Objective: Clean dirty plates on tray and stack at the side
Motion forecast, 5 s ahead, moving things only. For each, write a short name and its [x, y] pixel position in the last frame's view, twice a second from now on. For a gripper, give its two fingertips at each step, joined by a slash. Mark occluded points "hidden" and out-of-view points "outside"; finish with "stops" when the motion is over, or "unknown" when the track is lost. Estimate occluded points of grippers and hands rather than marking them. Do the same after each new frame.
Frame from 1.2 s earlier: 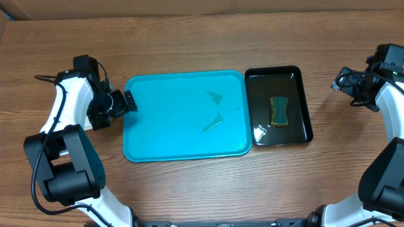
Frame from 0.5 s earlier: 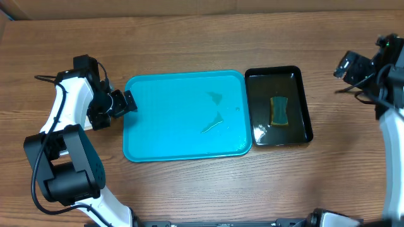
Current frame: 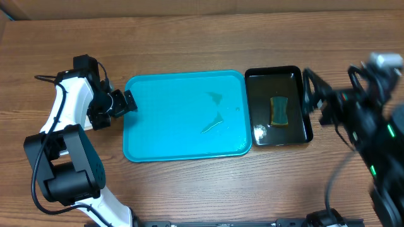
robot's left gripper: [111, 124]/[136, 110] [111, 124]/[136, 110] [111, 124]/[136, 110] [111, 124]/[136, 110] [111, 124]/[136, 110] [111, 124]/[136, 110] [111, 124]/[136, 110] [111, 124]/[136, 110] [111, 124]/[136, 110] [111, 116]/[138, 103] [88, 99]/[123, 88]
robot's right gripper: [304, 75]/[348, 69] [353, 131]/outside [332, 128]/[382, 120] [301, 124]/[339, 117] [293, 128]/[328, 122] [289, 132]/[323, 126] stops

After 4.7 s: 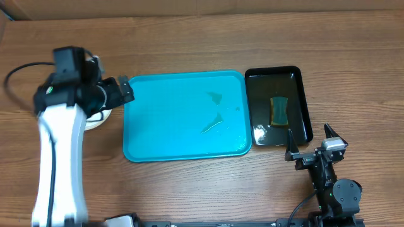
robot's left gripper: [102, 104]/[131, 91] [95, 106]/[134, 100] [107, 145]/[143, 142] [88, 123]/[129, 128] [102, 126]/[135, 123] [112, 135]/[144, 132] stops

